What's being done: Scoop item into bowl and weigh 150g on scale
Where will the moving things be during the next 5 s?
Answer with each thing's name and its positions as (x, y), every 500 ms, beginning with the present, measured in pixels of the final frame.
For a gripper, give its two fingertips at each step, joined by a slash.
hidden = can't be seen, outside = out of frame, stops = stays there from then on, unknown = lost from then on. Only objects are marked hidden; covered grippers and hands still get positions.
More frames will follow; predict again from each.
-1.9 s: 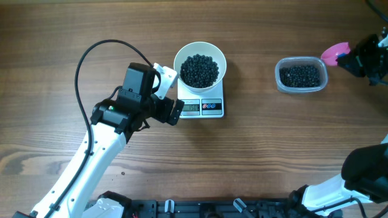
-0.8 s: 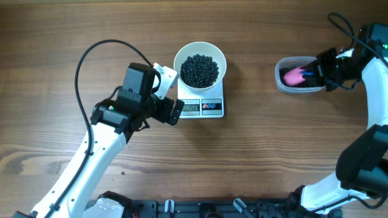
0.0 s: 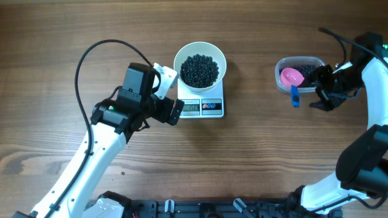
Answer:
robot's right gripper: (298, 87)/(309, 104) (303, 82)/(315, 98) (313, 61)/(325, 77) (316, 57)/(329, 73) (320, 41)/(337, 58) (336, 13)/(358, 34) (332, 27)/(353, 49) (352, 54)/(387, 76) (346, 65)/outside (297, 92)/(333, 95) (289, 106)/(323, 108)

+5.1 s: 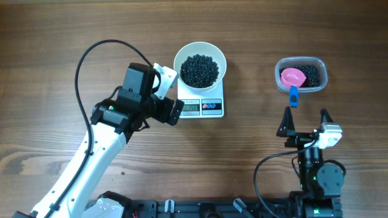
robot's left gripper: (155, 91)/(182, 106) (155, 91)/(182, 106) (155, 91)/(182, 106) (155, 91)/(182, 106) (155, 91)/(182, 106) (152, 102)/(179, 116) (131, 86)/(164, 100) (105, 102)/(141, 108) (102, 110)/(136, 113) (107, 114)/(140, 117) (108, 114)/(139, 116)

